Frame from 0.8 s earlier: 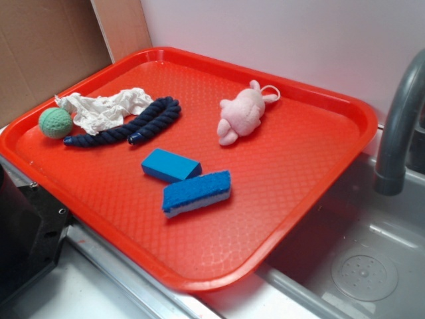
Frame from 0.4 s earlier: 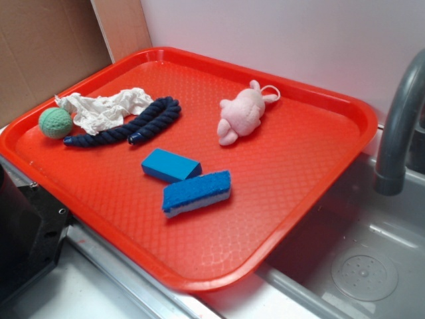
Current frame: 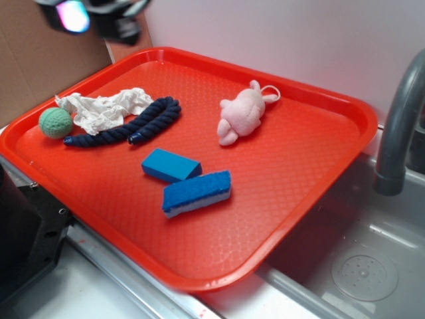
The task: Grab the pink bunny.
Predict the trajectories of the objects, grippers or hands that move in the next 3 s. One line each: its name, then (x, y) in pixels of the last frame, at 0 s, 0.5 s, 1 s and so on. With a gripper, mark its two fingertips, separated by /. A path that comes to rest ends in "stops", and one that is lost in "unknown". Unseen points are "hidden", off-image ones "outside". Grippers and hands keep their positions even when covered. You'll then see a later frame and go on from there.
pink plush bunny: (243, 114) (243, 114) (243, 114) (242, 114) (149, 53) hidden (96, 0)
robot's right gripper: (90, 35)/(133, 41) (169, 89)/(222, 72) (212, 120)/(261, 113) (234, 143)/(267, 143) (132, 76)/(157, 77) outside (93, 5)/(120, 12)

